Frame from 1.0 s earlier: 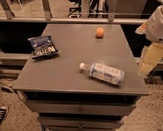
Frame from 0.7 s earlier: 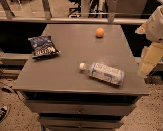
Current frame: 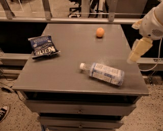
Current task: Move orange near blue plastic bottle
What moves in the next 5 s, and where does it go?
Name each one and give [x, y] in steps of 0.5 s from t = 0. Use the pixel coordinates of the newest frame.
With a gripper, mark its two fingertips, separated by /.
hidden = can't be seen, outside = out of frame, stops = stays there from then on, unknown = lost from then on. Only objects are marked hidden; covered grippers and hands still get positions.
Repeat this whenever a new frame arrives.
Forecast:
orange: [100, 32] [100, 32] [100, 32] [100, 32] [100, 32] [100, 32] [101, 32] [102, 30] [104, 27] [105, 26] [104, 31]
robot gripper: [130, 62]/[132, 27] [120, 53]/[128, 24] [112, 46]/[124, 23] [105, 41]/[119, 23] [99, 39]/[112, 26] [97, 38]/[106, 28] [96, 35]/[100, 30] [98, 34]/[102, 29] [100, 31]/[104, 26] [101, 31]/[104, 25] [99, 36]/[102, 29]

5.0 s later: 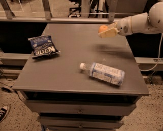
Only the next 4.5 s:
orange: [104, 31] [104, 39] [106, 47] [109, 55] [109, 57] [108, 57] [104, 56] [105, 57] [108, 57] [110, 58]
robot gripper: [99, 36]/[102, 29] [100, 45]/[102, 37] [103, 53]/[103, 44] [108, 62]/[105, 51] [109, 64]/[105, 53] [108, 64]/[103, 53] [104, 62]/[100, 52] [110, 66]/[97, 47] [116, 69]/[98, 44] [119, 65]/[103, 40]

